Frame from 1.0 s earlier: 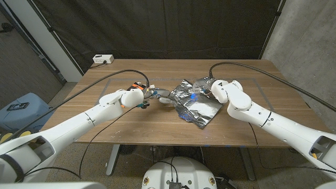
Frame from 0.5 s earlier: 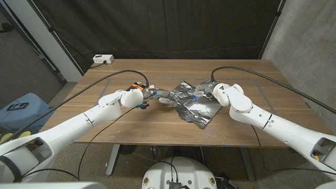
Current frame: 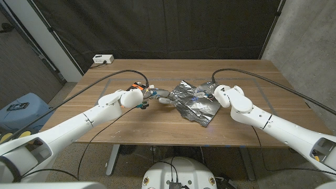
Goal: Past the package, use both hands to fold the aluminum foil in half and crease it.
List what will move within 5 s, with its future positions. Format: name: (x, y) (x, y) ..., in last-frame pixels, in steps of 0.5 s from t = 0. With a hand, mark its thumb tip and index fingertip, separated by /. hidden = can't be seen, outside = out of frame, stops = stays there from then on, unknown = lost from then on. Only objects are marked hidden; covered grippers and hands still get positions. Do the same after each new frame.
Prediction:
right hand: (195, 95)/(194, 93) (196, 96)/(195, 93) (197, 93)/(196, 92) (203, 94)/(202, 93) (209, 95)/(207, 94) (215, 98)/(212, 96) (216, 102)/(213, 100) (215, 103)/(212, 102) (214, 105)/(212, 103) stops

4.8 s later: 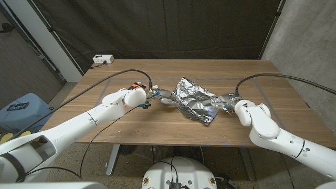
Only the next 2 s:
right hand: (213, 104)/(211, 102) (213, 107)/(212, 103) (211, 101)/(208, 99) (213, 93)/(210, 91) (215, 87)/(211, 84)

